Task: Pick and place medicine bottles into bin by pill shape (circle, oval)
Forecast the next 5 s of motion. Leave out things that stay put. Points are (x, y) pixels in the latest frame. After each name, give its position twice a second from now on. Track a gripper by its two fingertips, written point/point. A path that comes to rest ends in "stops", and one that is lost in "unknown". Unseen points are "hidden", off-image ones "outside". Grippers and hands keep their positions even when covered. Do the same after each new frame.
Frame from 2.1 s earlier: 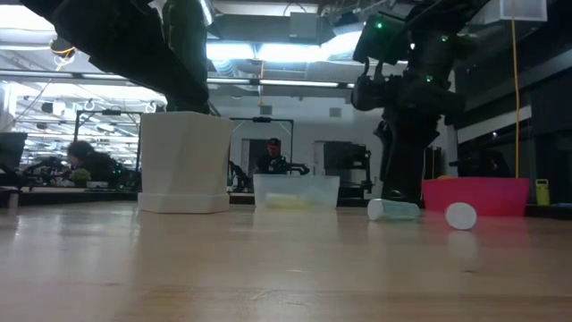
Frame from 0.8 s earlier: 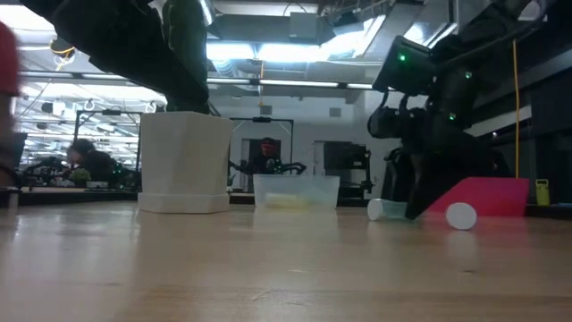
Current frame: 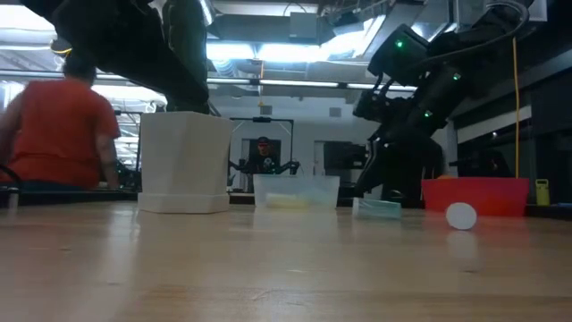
green medicine bottle with white cap: (376, 209) (376, 209) (378, 209) (379, 209) (354, 175) (322, 131) (310, 149) (311, 197) stops
robot's right gripper: (356, 192)/(356, 191) (350, 184)/(350, 183) (379, 208)/(374, 205) (383, 225)/(377, 222) (369, 219)/(367, 217) (301, 138)/(304, 137) (295, 132)/(301, 134) (309, 126)/(319, 131) (420, 122)/(421, 134) (471, 168)/(450, 178) (487, 179)/(454, 182)

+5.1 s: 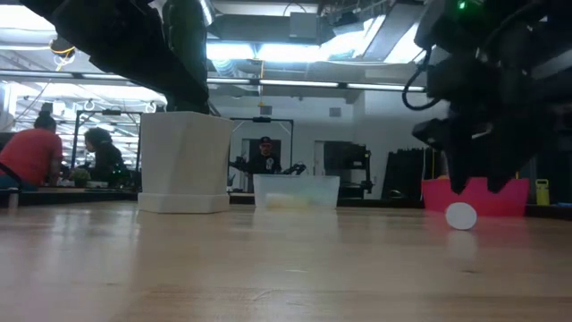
pink medicine bottle with white cap: (460, 216) (456, 215) (431, 212) (335, 141) (319, 127) (298, 132) (286, 154) (288, 181) (290, 198) stops
robot's left gripper: (204, 102)/(206, 103) (204, 102)/(206, 102) (204, 102)/(206, 103) (204, 102)/(206, 103) (204, 102)/(206, 103) (205, 101)/(206, 102) (205, 101)/(206, 102) (205, 101)/(206, 102) (205, 101)/(206, 102) (181, 96)/(163, 89) outside
robot's right gripper: (492, 189)/(458, 191) (480, 233)/(449, 226) (436, 225)/(428, 222) (330, 150)/(333, 148) (312, 123)/(317, 126) (286, 141)/(292, 144) (279, 145)/(288, 149) (299, 130)/(306, 135) (339, 92)/(343, 104) (374, 98)/(379, 110) (407, 2)/(403, 22)

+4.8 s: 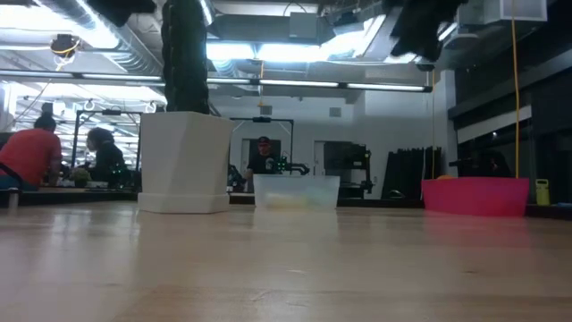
robot's left gripper: (159, 22)/outside outside (137, 24)/outside (139, 42)/(110, 19) (152, 80)/(131, 60) (147, 88)/(126, 68) (140, 85)/(117, 66) stops
robot's right gripper: (391, 43)/(391, 61) outside outside/(409, 15) (408, 28)/(403, 47) (434, 13)/(425, 33) (449, 19)/(438, 40) (451, 22)/(438, 41) (447, 60)/(435, 76) (452, 87)/(439, 100) (452, 87)/(438, 97) (452, 84)/(438, 93)

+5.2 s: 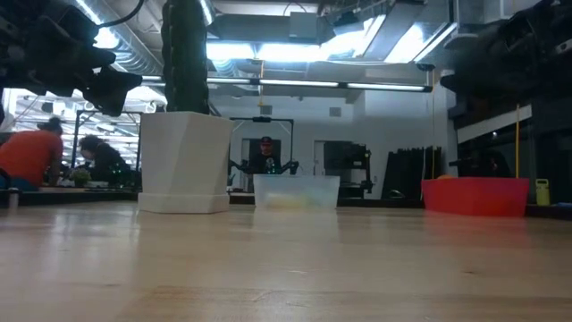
robot's right gripper: (454, 69)/(440, 79) (465, 71)/(450, 81) (472, 45)/(456, 56) (472, 47)/(456, 57) (457, 59)/(446, 68) (454, 61)/(444, 69) (449, 65)/(441, 73) stops

